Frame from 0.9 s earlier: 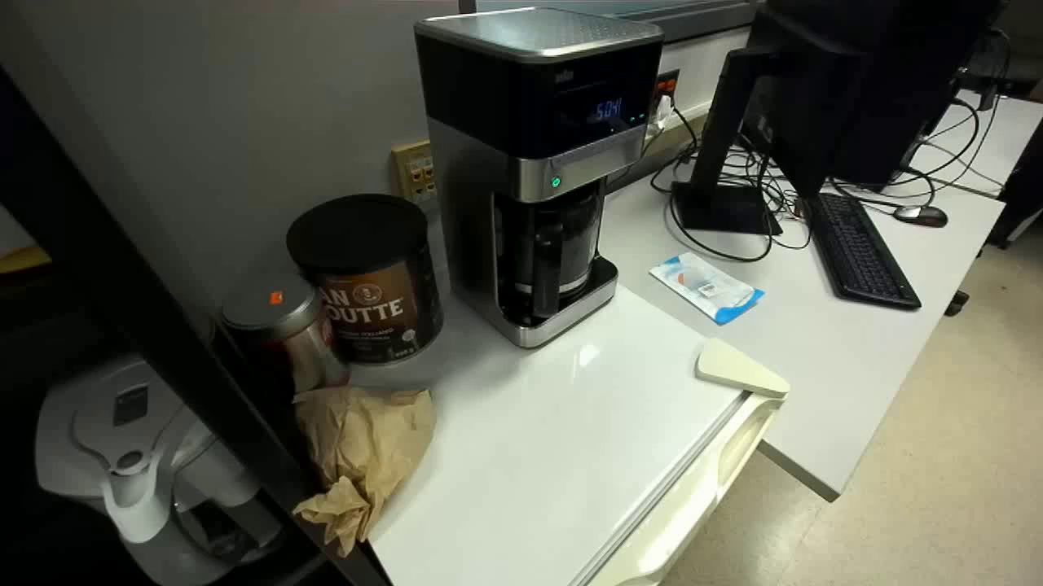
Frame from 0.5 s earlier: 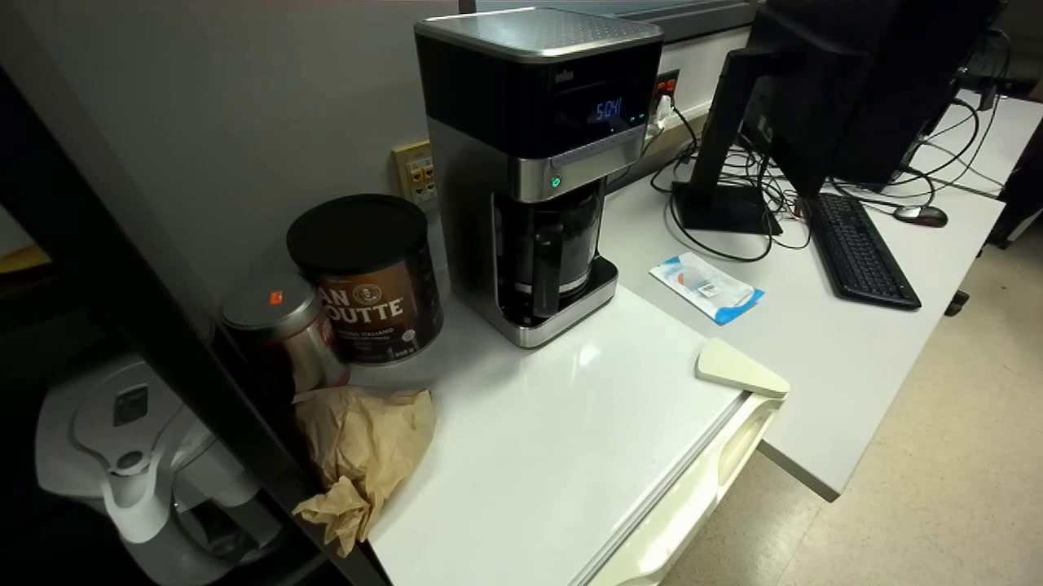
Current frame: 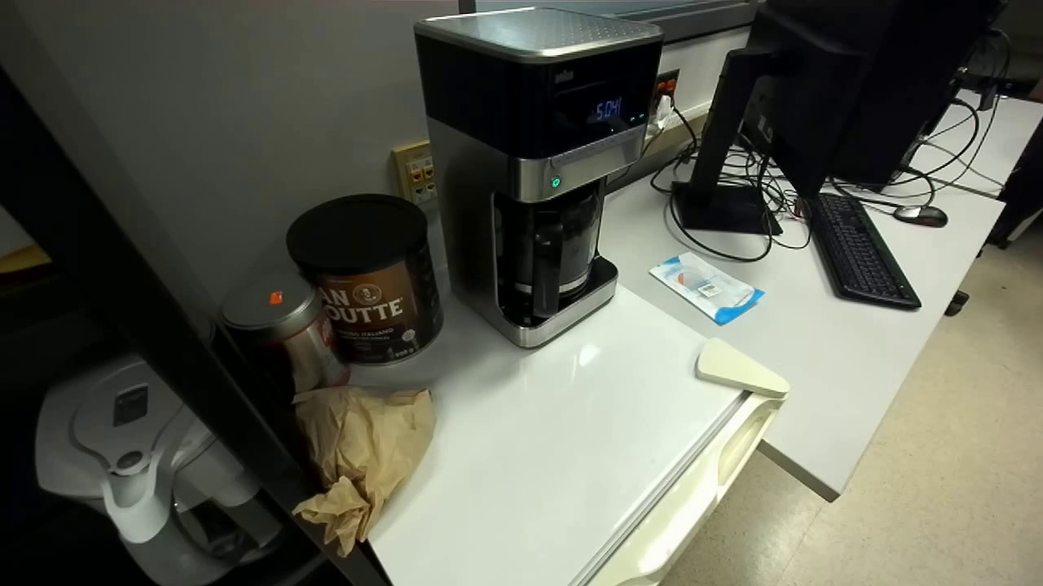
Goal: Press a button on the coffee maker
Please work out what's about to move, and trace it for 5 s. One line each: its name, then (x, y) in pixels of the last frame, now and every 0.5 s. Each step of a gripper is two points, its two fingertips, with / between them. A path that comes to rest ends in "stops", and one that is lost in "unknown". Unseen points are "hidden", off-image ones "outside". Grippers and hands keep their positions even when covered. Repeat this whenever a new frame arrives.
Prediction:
gripper: outside outside outside outside (1012, 12)/(1021, 24) (896, 45)/(896, 46) (820, 83)/(821, 84) (776, 114)/(776, 115) (748, 130)/(749, 131) (750, 130)/(750, 130) (733, 126)/(734, 127)

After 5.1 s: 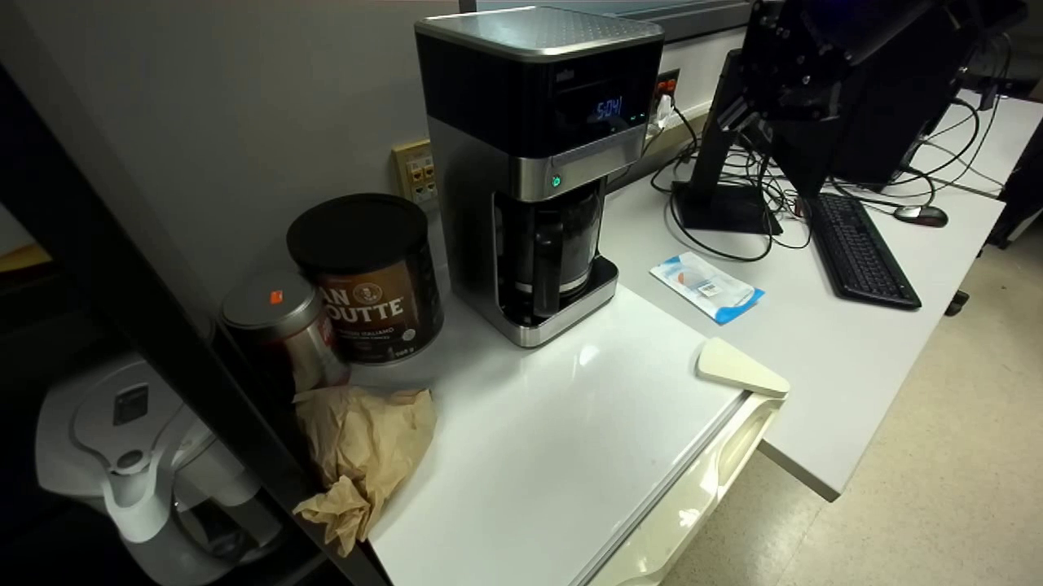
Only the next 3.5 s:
gripper: (724, 124)/(724, 125) (690, 128)/(690, 129) (667, 130)/(668, 131) (649, 132)/(650, 133) (645, 134)/(646, 135) (639, 143)/(640, 144) (644, 231)/(645, 232) (700, 280)/(701, 281)

